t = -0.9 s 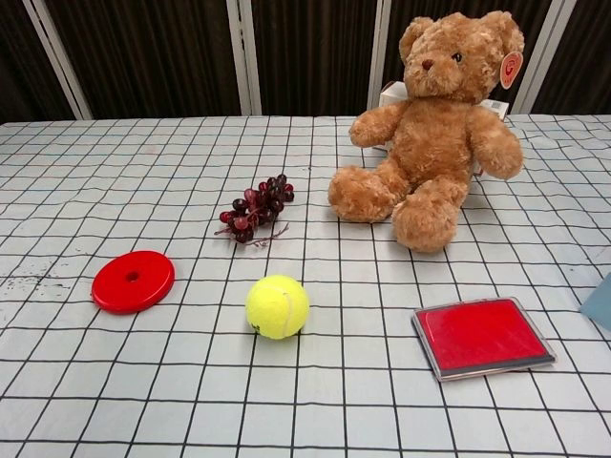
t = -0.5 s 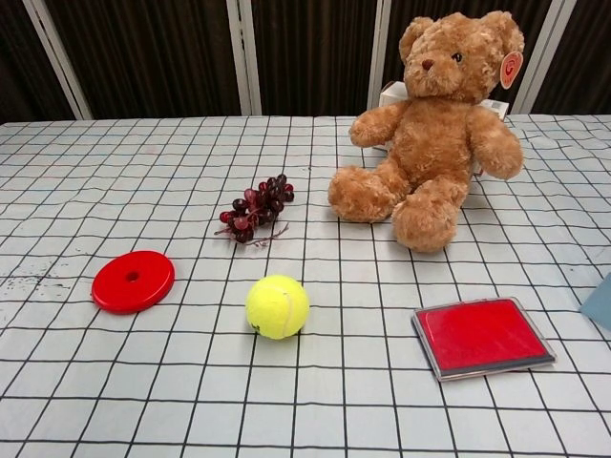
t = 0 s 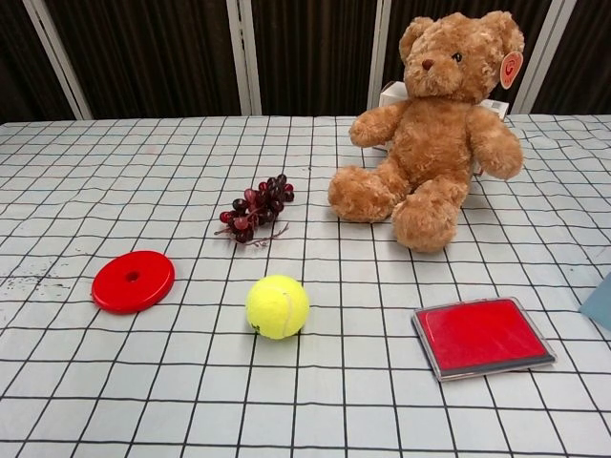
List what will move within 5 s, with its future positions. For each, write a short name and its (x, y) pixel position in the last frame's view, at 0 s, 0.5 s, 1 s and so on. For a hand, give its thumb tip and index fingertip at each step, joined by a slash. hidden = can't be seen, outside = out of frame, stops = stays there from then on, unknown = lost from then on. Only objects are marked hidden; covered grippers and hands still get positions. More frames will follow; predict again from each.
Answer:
robot hand: outside outside (586, 149)/(606, 125) (550, 163)/(557, 128) (508, 171)/(515, 133) (487, 169)/(502, 135) (488, 160)/(502, 134) (483, 159)/(500, 135) (488, 164)/(505, 138) (485, 156)/(504, 132) (482, 153)/(501, 129)

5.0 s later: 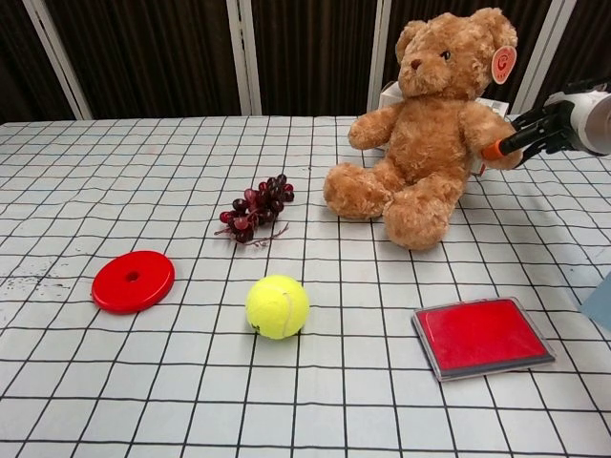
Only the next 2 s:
robot hand: (482, 153)/(501, 129) (488, 162)/(506, 137) (484, 155)/(504, 131) (482, 155)/(501, 128) (483, 172)/(500, 131)

